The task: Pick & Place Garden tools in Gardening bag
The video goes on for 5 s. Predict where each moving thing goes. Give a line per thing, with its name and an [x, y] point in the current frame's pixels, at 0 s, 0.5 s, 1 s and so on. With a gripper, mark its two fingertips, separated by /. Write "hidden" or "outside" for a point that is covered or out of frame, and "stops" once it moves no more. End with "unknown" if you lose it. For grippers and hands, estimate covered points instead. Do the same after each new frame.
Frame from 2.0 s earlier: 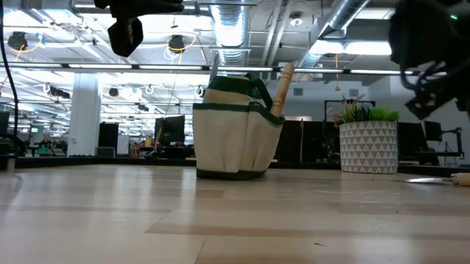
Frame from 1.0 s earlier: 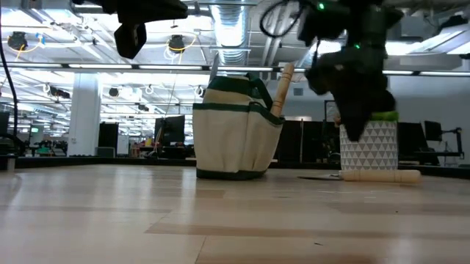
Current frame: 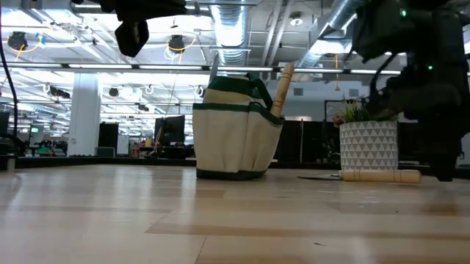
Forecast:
wooden-handled garden trowel: [363, 176] [363, 176] [360, 176] [357, 176] [355, 177] [352, 177] [361, 166] [311, 104] [286, 71] [277, 71] [270, 85]
canvas gardening bag with green trim: [236, 128] [236, 128] [236, 128] [232, 127] [228, 127] stops
robot's left gripper: [184, 7]/[184, 7] outside outside outside outside outside outside outside outside outside outside
robot's right gripper: [440, 180]/[440, 180] [408, 143]/[408, 143] [416, 181]/[416, 181] [391, 141]/[393, 141] [337, 153]/[362, 156] [330, 176]/[350, 178] [340, 171]/[345, 172] [296, 86]/[300, 88] [272, 44]/[274, 47] [276, 31]/[276, 34] [268, 49]/[269, 51]

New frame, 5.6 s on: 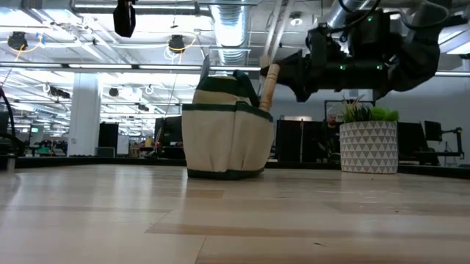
wooden-handled garden trowel: [262, 101] [263, 115] [267, 117] stops
robot's right gripper: [259, 72]/[260, 74] [257, 92]/[257, 94] [258, 82]/[259, 89] [284, 54]/[285, 74] [437, 62]/[435, 95] outside outside outside outside outside outside

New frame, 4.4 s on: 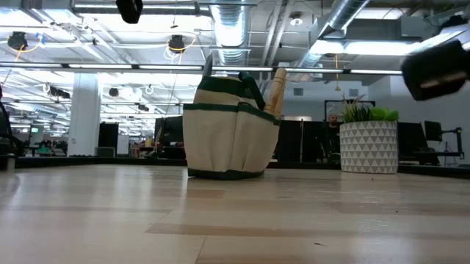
green-handled pruning shears: hidden hidden hidden hidden hidden [371, 114] [334, 84] [271, 34] [248, 9] [194, 16] [166, 23]
robot's right gripper: outside outside outside outside outside [424, 148]/[412, 150] [271, 67]/[272, 71] [242, 12]/[247, 16] outside outside outside

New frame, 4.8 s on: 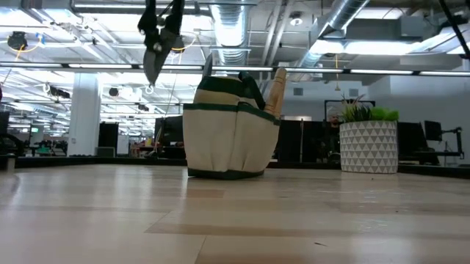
green-handled pruning shears: [162, 21] [171, 27] [178, 44] [184, 63] [188, 76] [191, 83] [191, 94] [191, 98] [191, 97] [191, 97] [205, 98]
robot's right gripper: outside outside [181, 11]/[186, 9] [187, 26]/[193, 25] [190, 37]/[196, 36] [193, 48]/[198, 47] [197, 75]/[205, 75] [195, 60]/[212, 59] [194, 25]/[219, 27] [172, 53]/[192, 55] [198, 54]/[201, 54]

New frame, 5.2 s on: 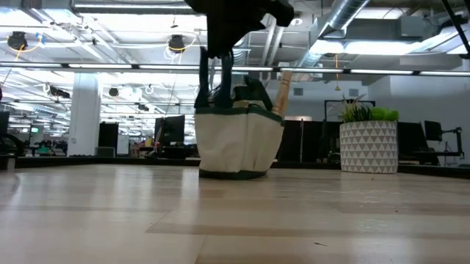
wooden-handled garden trowel: [278, 120] [284, 120] [284, 120] [285, 121] [287, 121] [291, 122] stops
green-handled pruning shears: [214, 98] [221, 106] [224, 112] [220, 114] [222, 117] [225, 119] stops
canvas gardening bag with green trim: [239, 130] [247, 131] [246, 132] [243, 133] [245, 133] [249, 132] [253, 132] stops
robot's right gripper: [213, 54]/[217, 54] [219, 67]/[222, 67] [228, 67]/[229, 67] [226, 77]/[226, 77] [223, 75]/[223, 75] [225, 93]/[225, 93] [232, 95]/[232, 95] [222, 94]/[228, 94] [210, 82]/[226, 85] outside outside

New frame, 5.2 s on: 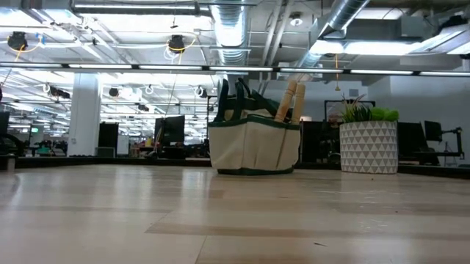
robot's left gripper: outside outside outside outside outside [104, 40]/[103, 40] [97, 47]/[97, 47] [97, 57]/[97, 57] stops
robot's right gripper: outside outside/[375, 5] [367, 33]/[366, 48] [376, 38]/[372, 44] [372, 55]/[371, 56] [372, 58]/[371, 59] stops

